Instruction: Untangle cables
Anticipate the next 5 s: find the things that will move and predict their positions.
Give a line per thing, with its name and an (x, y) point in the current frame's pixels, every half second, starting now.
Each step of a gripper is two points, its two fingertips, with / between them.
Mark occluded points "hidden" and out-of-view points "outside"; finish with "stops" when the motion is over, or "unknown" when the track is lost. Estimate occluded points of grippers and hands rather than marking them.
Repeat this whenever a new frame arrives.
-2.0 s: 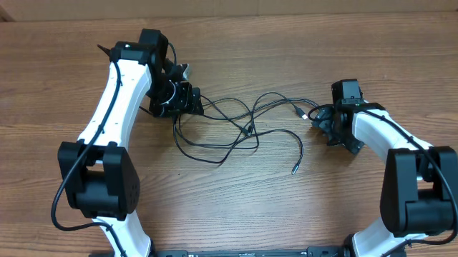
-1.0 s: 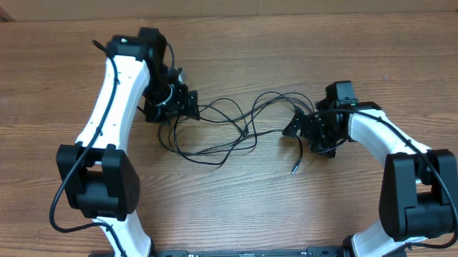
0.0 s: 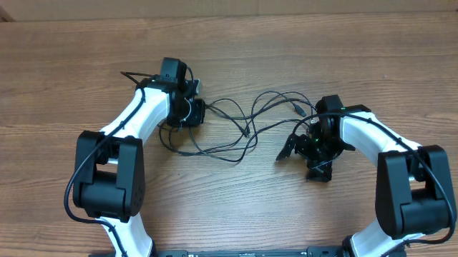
long black cable with silver plug: (243, 131) (243, 130) (242, 131) (240, 131) (240, 132) (238, 133) (236, 135) (235, 136) (235, 136) (241, 136) (248, 137)
robot's left gripper: (200, 120)/(201, 120) (191, 116)/(191, 116) (189, 115)/(189, 115) (179, 115)/(179, 115) (179, 115)/(179, 115) (166, 116)/(170, 115) (162, 115)/(168, 115) (161, 115)/(170, 114) (165, 115)/(176, 114) (187, 116)/(202, 114) (198, 116)/(209, 115)
robot's right gripper: (280, 161)/(306, 178) (271, 134)/(275, 137) (252, 132)/(255, 134) (240, 137)/(244, 139) (242, 136)/(244, 137) (244, 141)/(244, 141) (230, 165)/(230, 165) (227, 151)/(230, 152) (233, 141)/(238, 142) (230, 157)/(236, 158) (229, 154)/(235, 155)

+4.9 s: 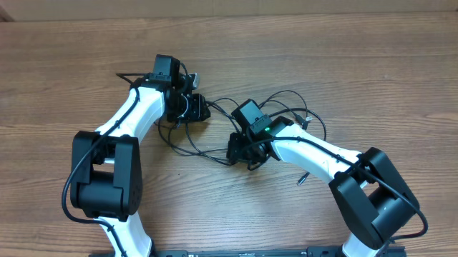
black cable with white tag: (256, 119) (256, 119) (256, 119) (256, 119) (257, 120) (258, 120) (260, 116) (263, 113) stops
plain black cable: (218, 135) (218, 135) (218, 135) (218, 135) (220, 135) (221, 136) (223, 131) stops
robot's left gripper: (198, 116)/(210, 115) (197, 116)/(209, 115) (197, 116)/(209, 114) (196, 116)/(210, 114) (195, 116)/(210, 114) (179, 122)/(207, 119) (180, 122)/(210, 119) (204, 108)/(222, 99) (210, 127)/(236, 125) (152, 123)/(187, 118) (190, 108)/(208, 95)
robot's right gripper: (230, 156)/(236, 157) (229, 150)/(238, 154) (229, 148)/(238, 153) (226, 145)/(237, 151) (226, 147)/(235, 151) (233, 148)/(233, 148) (243, 116)/(243, 116) (254, 93)/(254, 93) (279, 109)/(279, 109) (294, 127)/(294, 127) (289, 130)/(289, 130)

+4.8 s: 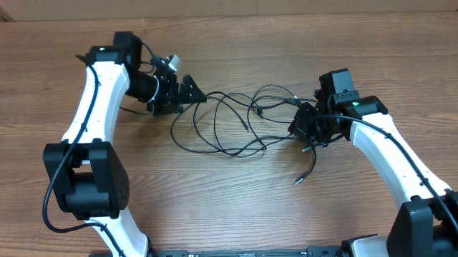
robot's left gripper: (185, 109)/(206, 99) (194, 109)/(209, 96) (182, 119)/(210, 106) (165, 141)/(202, 123) (164, 141)/(201, 123) (164, 141)/(200, 123) (164, 141)/(200, 123) (164, 141)/(200, 123) (152, 135)/(190, 119) (155, 92)/(190, 76) (202, 138)/(216, 132)
robot's right gripper: (291, 130)/(291, 130) (288, 129)/(288, 129) (288, 130)/(288, 130) (277, 119)/(301, 139) (279, 118)/(305, 138) stops

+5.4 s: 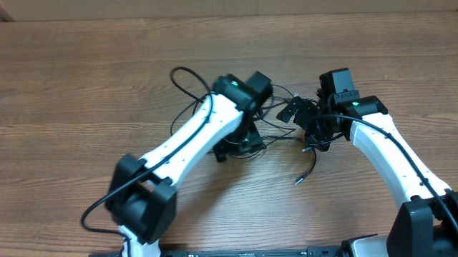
black cable with white tag: (263, 114) (263, 114) (261, 115) (261, 115) (261, 115) (261, 114) (261, 113) (261, 113) (261, 113) (261, 112) (251, 102)
long black cable with silver plug: (250, 133) (250, 133) (248, 135) (248, 135) (248, 135) (248, 135) (248, 134) (248, 134) (248, 134) (248, 132) (240, 135)
robot's left gripper: (227, 161)/(250, 152) (233, 159)/(253, 148) (227, 163)/(246, 153) (220, 156)/(240, 147) (226, 175)/(246, 165) (232, 168)/(248, 157) (231, 162)/(247, 150) (234, 159)/(246, 148) (242, 155)/(245, 154) (252, 142)/(252, 142) (245, 107)/(245, 106)

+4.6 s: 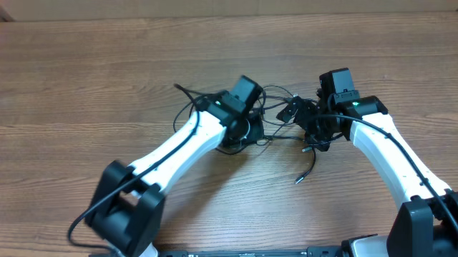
black cable with white tag: (260, 112) (249, 99) (238, 87) (228, 66) (196, 49) (174, 61) (151, 73) (128, 87) (104, 103) (80, 119) (86, 124)
long black cable with silver plug: (248, 131) (238, 136) (230, 140) (228, 149) (222, 170) (223, 172) stops
plain black cable: (225, 128) (221, 123) (218, 122) (216, 131) (215, 134) (215, 136) stops
robot's left gripper: (254, 136)/(254, 136) (242, 98)/(242, 98) (225, 48)/(226, 48) outside outside outside outside outside outside (50, 85)/(50, 85) (97, 112)/(97, 112)
robot's right gripper: (280, 118)/(305, 138) (280, 118)/(305, 138) (282, 106)/(307, 124) stops

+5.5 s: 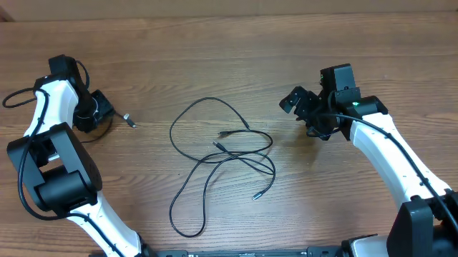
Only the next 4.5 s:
black cable with white tag: (92, 128) (92, 129) (91, 129) (64, 98) (61, 75) (70, 77) stops
robot's left gripper: (98, 126)/(112, 116) (99, 124)/(114, 111) (114, 118)/(120, 113) (82, 104)/(82, 104) (52, 72)/(61, 69) (84, 102)/(113, 89) (143, 128)/(169, 115) (192, 136)/(220, 133) (206, 137)/(230, 136) (220, 134)/(221, 134)

